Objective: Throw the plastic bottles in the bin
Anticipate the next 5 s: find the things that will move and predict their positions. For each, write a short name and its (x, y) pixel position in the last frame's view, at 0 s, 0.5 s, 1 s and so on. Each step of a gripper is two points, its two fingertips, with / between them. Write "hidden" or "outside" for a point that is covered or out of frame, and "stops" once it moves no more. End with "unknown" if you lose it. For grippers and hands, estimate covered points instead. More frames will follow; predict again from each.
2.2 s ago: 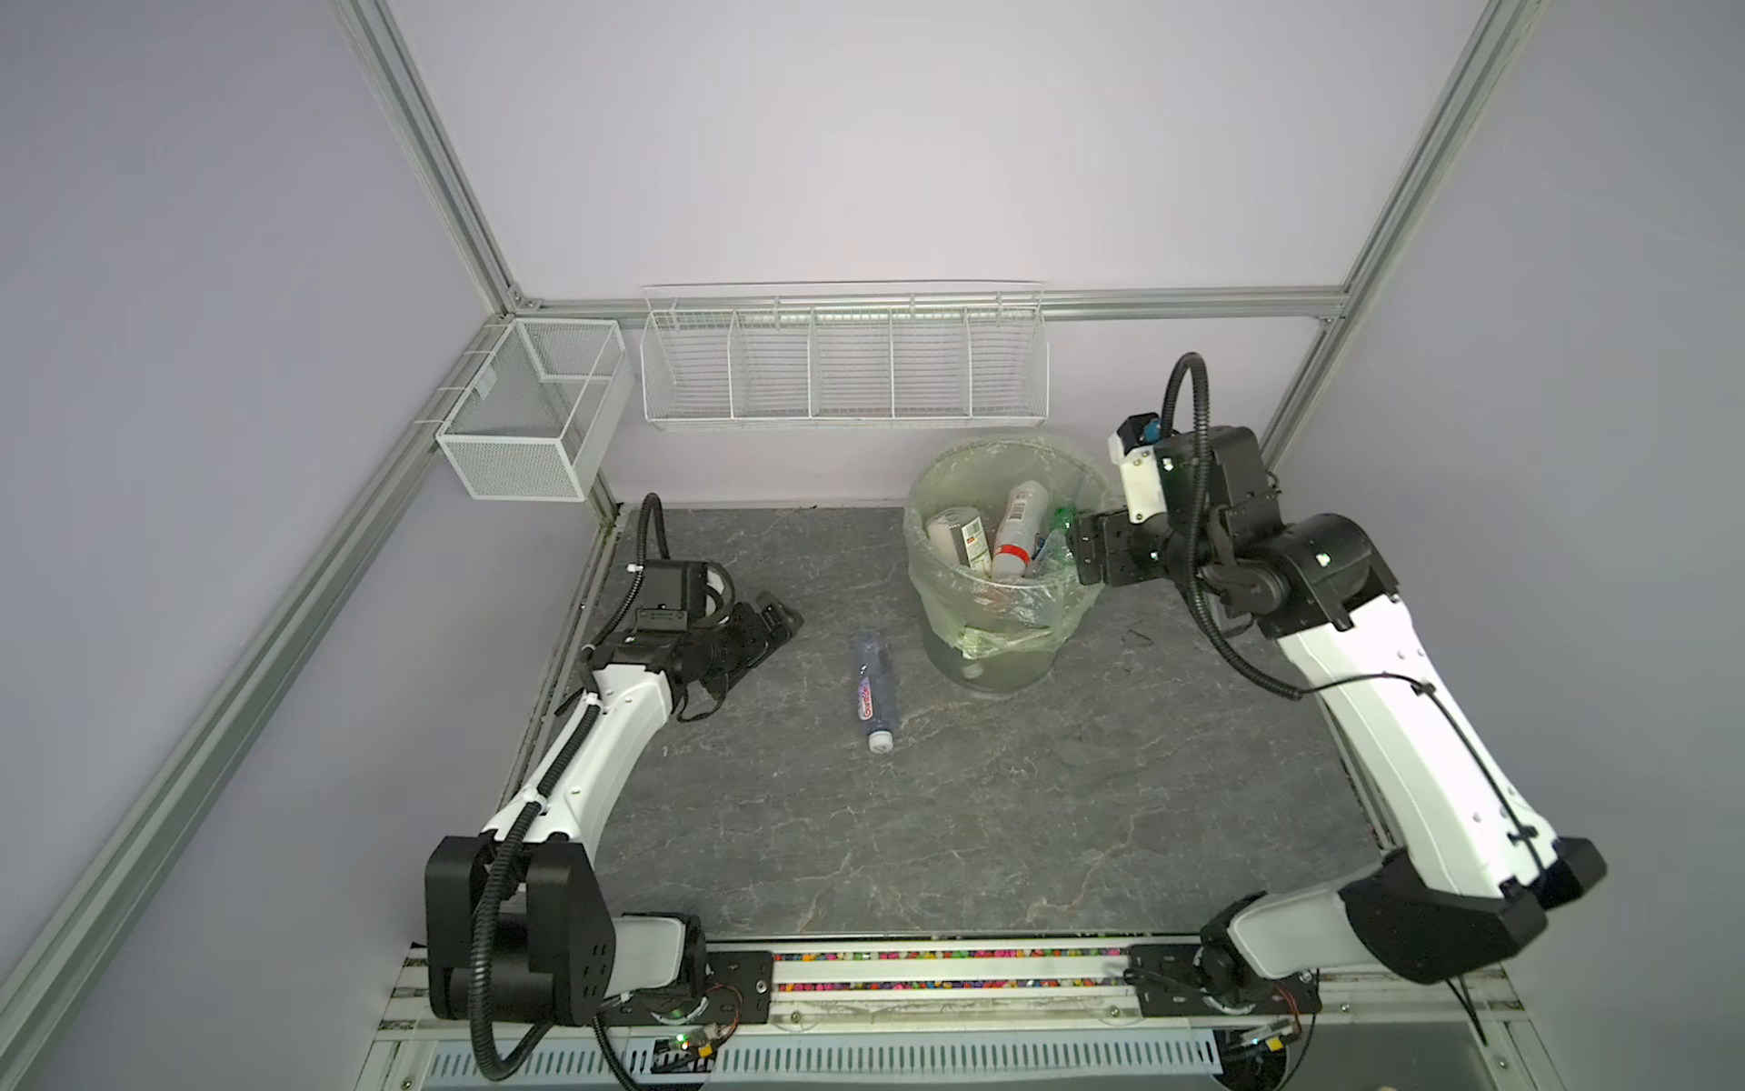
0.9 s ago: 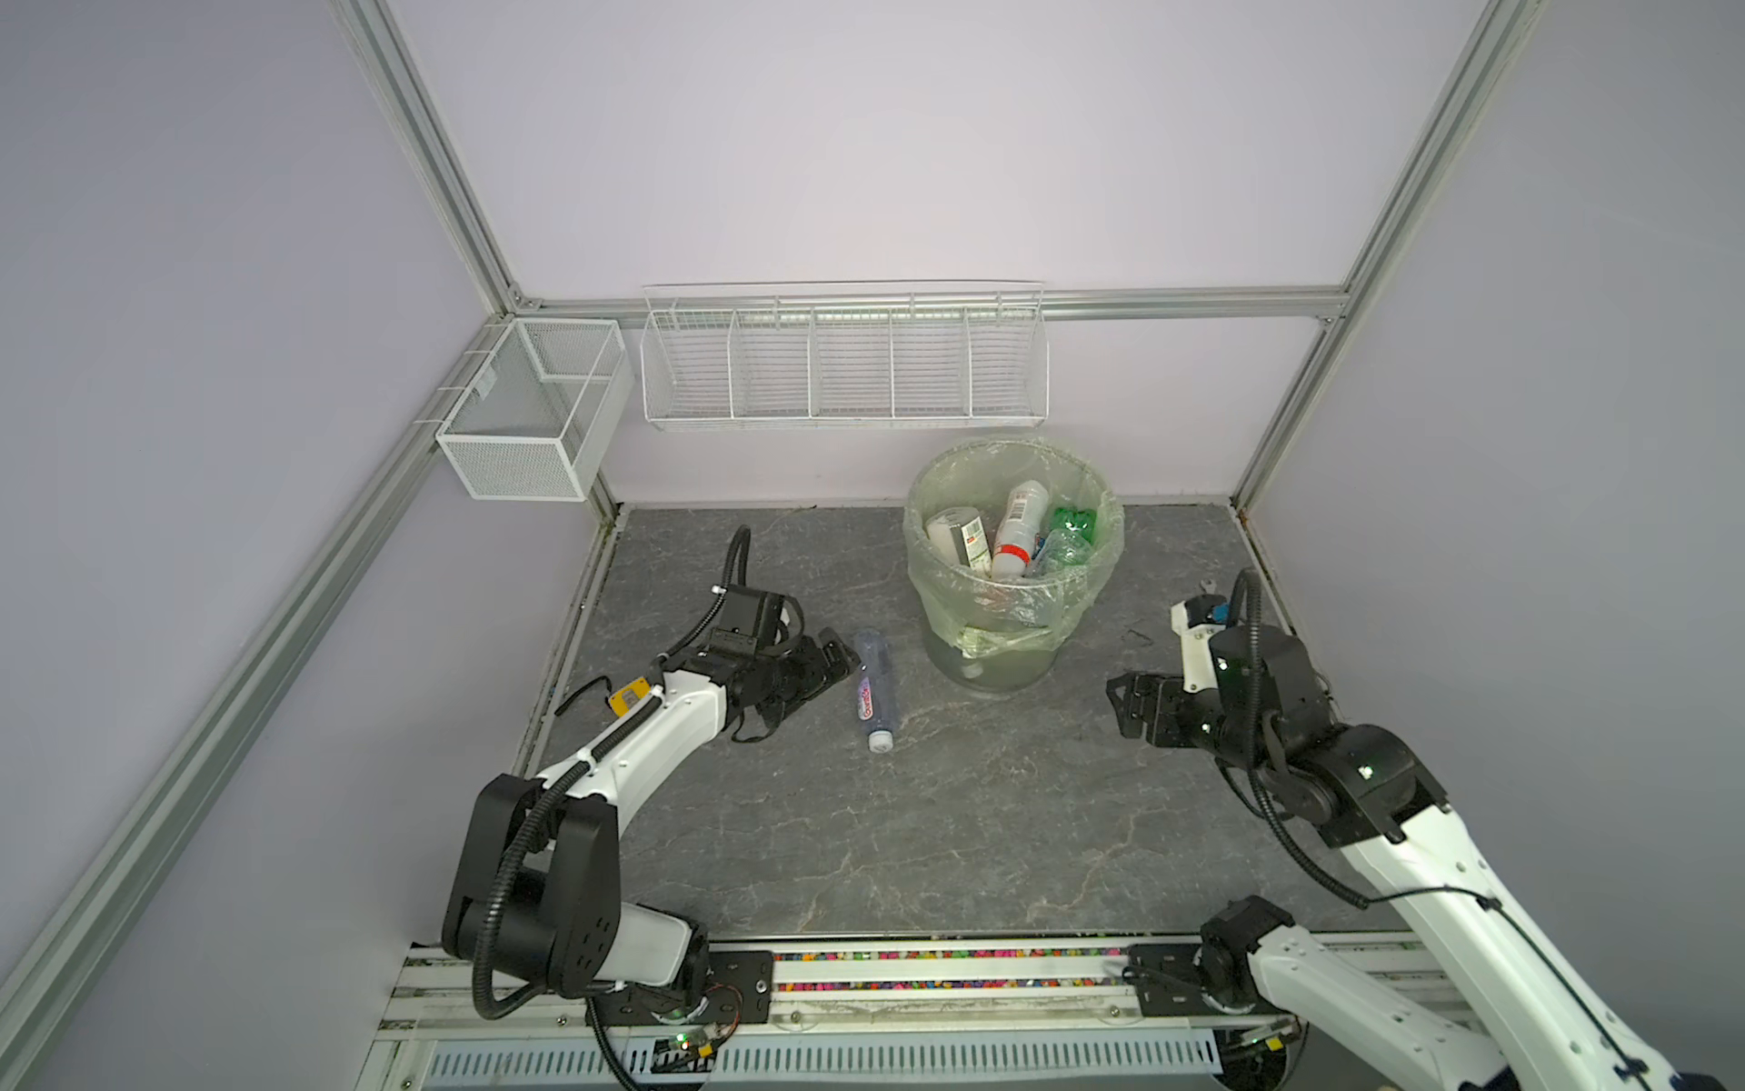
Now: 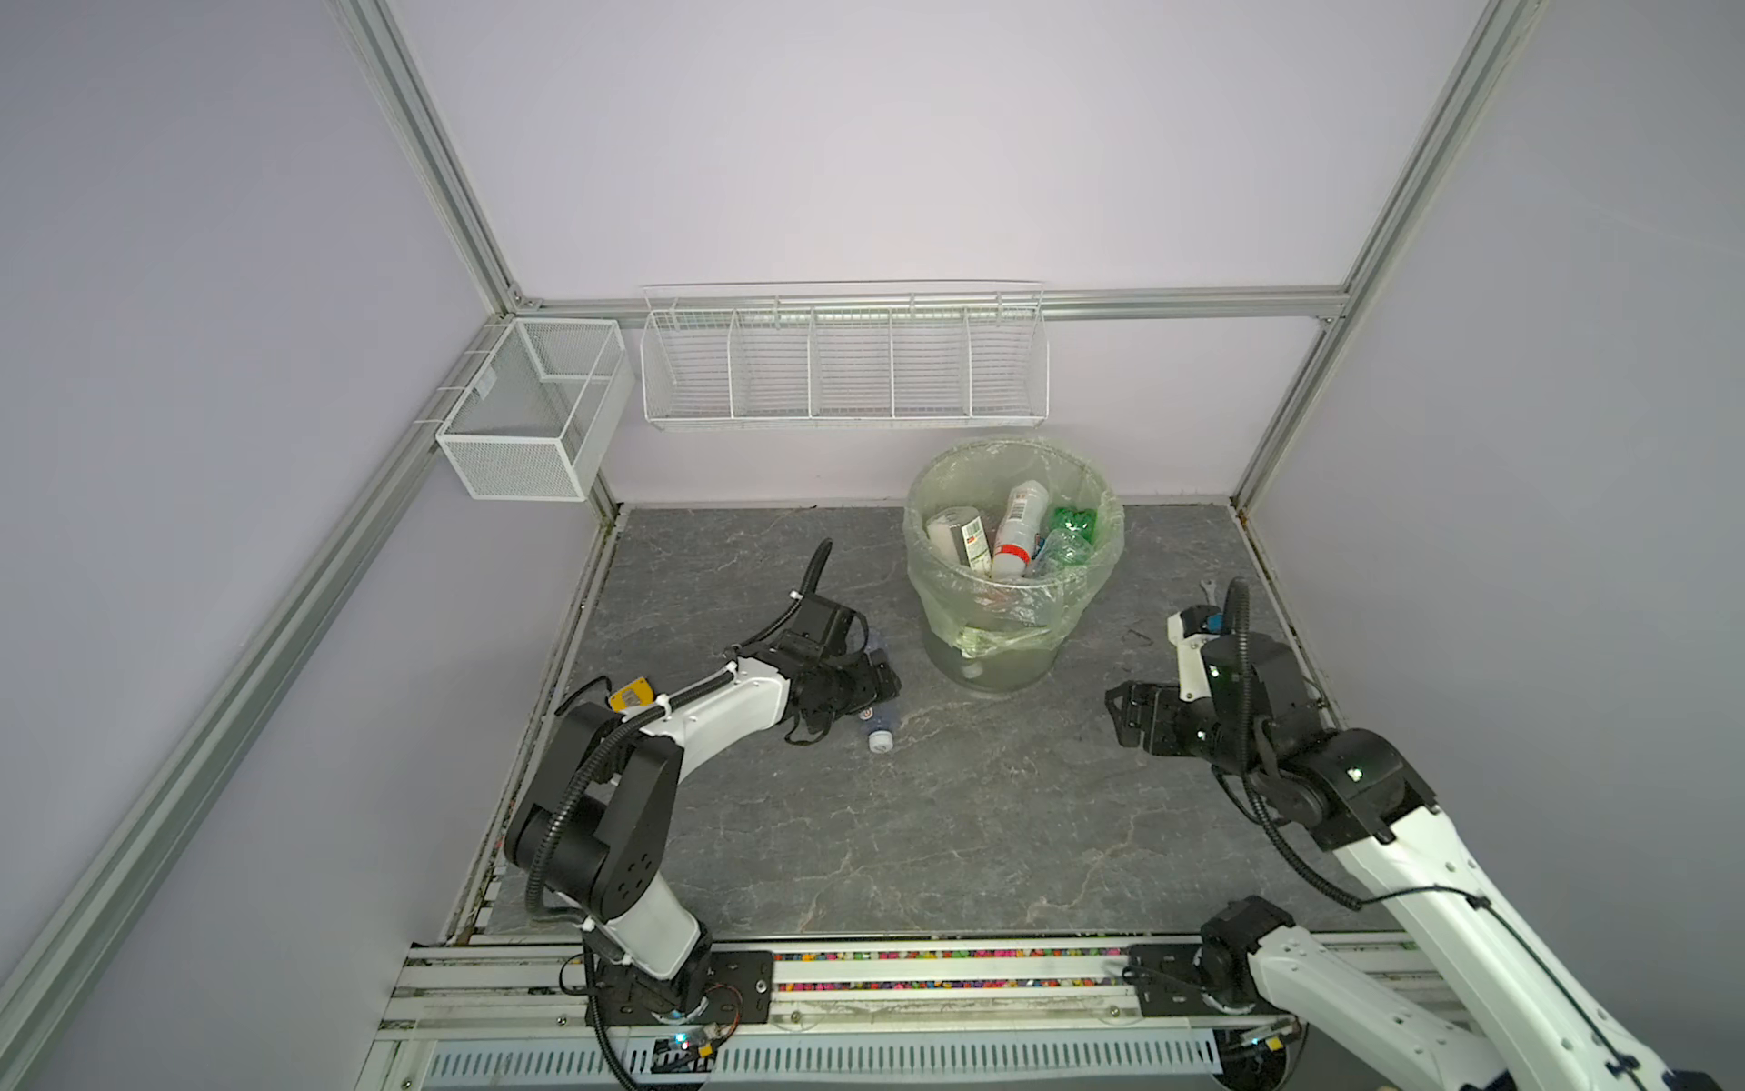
clear plastic bottle with white cap: (875, 693) (875, 693) (867, 696) (864, 687) (852, 655) (845, 615) (845, 565) (913, 538) (981, 511) (1044, 486) (1047, 494)
robot's left gripper: (844, 709)/(899, 685) (846, 712)/(896, 693) (855, 715)/(894, 701) (856, 714)/(889, 703) (849, 684)/(879, 671) (842, 636)/(872, 623) (842, 593)/(873, 581) (823, 637)/(854, 625) (922, 508)/(956, 496) (988, 476)/(1048, 446) (903, 458)/(964, 426)

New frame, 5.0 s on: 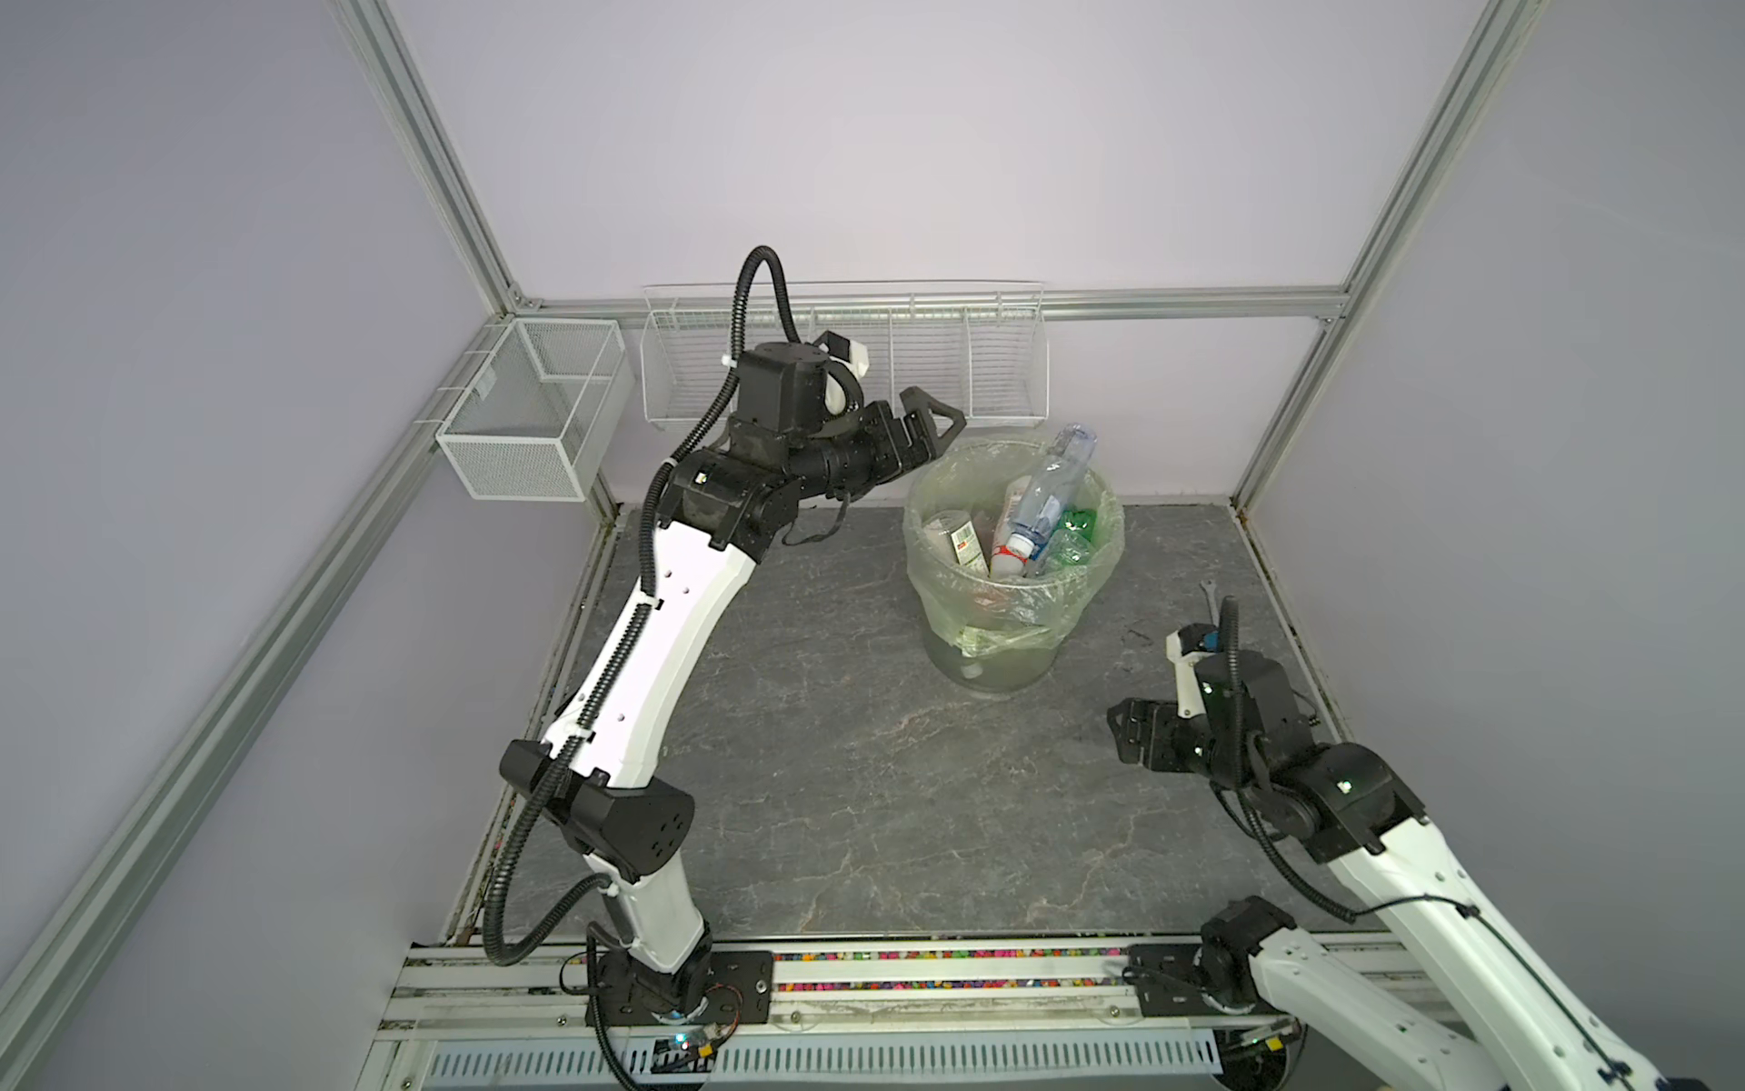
clear plastic bottle with white cap: (1047, 494) (1047, 494) (1047, 494) (1046, 495) (1041, 497) (1025, 503) (1012, 518) stops
robot's left gripper: (904, 456)/(965, 423) (841, 517)/(902, 486) (758, 547)/(816, 512) (741, 560)/(797, 524) (741, 566)/(796, 529) (743, 567)/(797, 530) (740, 575)/(795, 538) (723, 609)/(780, 572) (718, 654)/(775, 616) (663, 691)/(727, 654) (612, 702)/(680, 663)
robot's right gripper: (1110, 714)/(1175, 718) (1103, 666)/(1169, 669) (1067, 533)/(1134, 538) (1026, 482)/(1091, 497) (1018, 474)/(1063, 490) (999, 480)/(1037, 492) (1020, 469)/(1078, 487) (1107, 535)/(1167, 552) (1117, 611)/(1178, 627) (1163, 667)/(1228, 689) (1186, 661)/(1251, 685)

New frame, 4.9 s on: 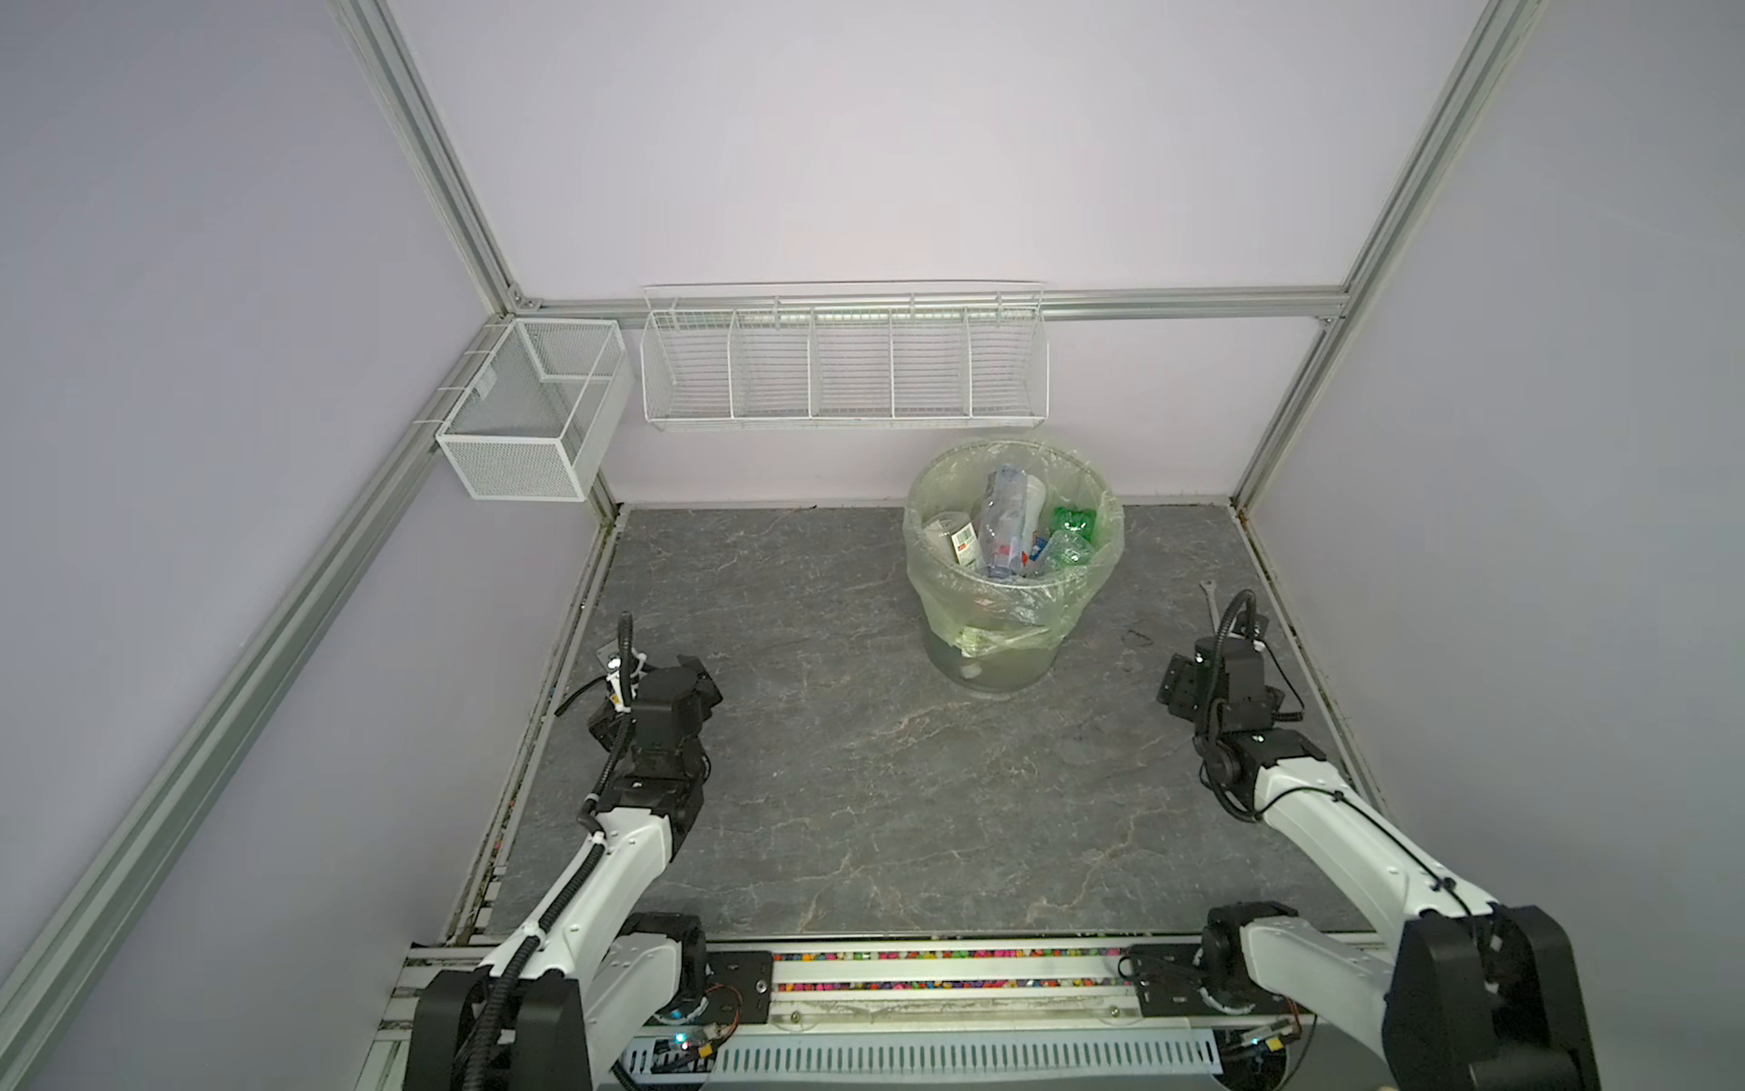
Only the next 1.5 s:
robot's left gripper: (612, 701)/(680, 661) (619, 678)/(687, 644) (630, 664)/(698, 638) (641, 655)/(709, 634)
robot's right gripper: (1183, 666)/(1248, 689) (1194, 666)/(1256, 692) (1187, 651)/(1249, 672) (1140, 651)/(1200, 655)

